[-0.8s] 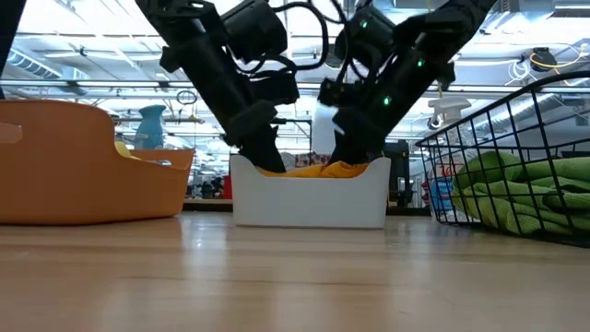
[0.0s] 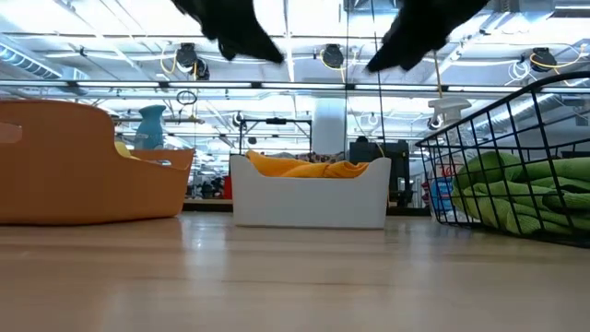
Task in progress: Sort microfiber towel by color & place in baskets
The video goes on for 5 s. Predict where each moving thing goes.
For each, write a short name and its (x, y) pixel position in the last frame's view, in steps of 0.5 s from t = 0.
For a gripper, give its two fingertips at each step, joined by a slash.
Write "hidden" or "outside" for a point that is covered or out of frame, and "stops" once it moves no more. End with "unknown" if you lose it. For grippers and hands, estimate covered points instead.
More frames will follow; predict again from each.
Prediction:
robot's left gripper: (283, 66)/(283, 66) (242, 62)/(242, 61) (216, 72)/(215, 72) (204, 85)/(204, 85) (182, 92)/(182, 92) (163, 89)/(163, 88) (154, 87)/(154, 86) (152, 83)/(151, 82) (155, 87)/(155, 87) (156, 95)/(155, 94) (155, 87)/(155, 86)
robot's right gripper: (364, 75)/(364, 75) (464, 34)/(464, 34) (486, 54)/(486, 54) (488, 64)/(488, 64) (494, 74)/(494, 74) (495, 79)/(495, 79) (508, 69)/(508, 69) (519, 53)/(519, 53) (477, 75)/(477, 75) (469, 82)/(469, 82) (468, 84)/(468, 84)

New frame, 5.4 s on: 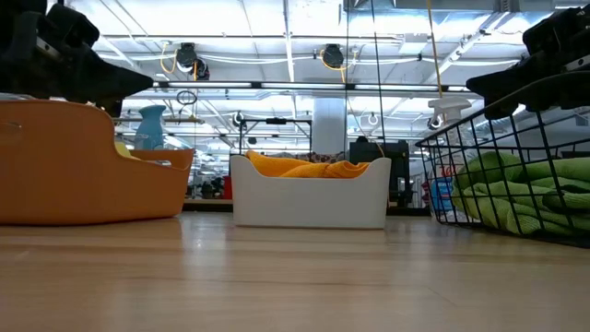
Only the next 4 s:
robot's left gripper: (150, 82)/(150, 81) (141, 69)/(141, 69) (145, 75)/(145, 75) stops

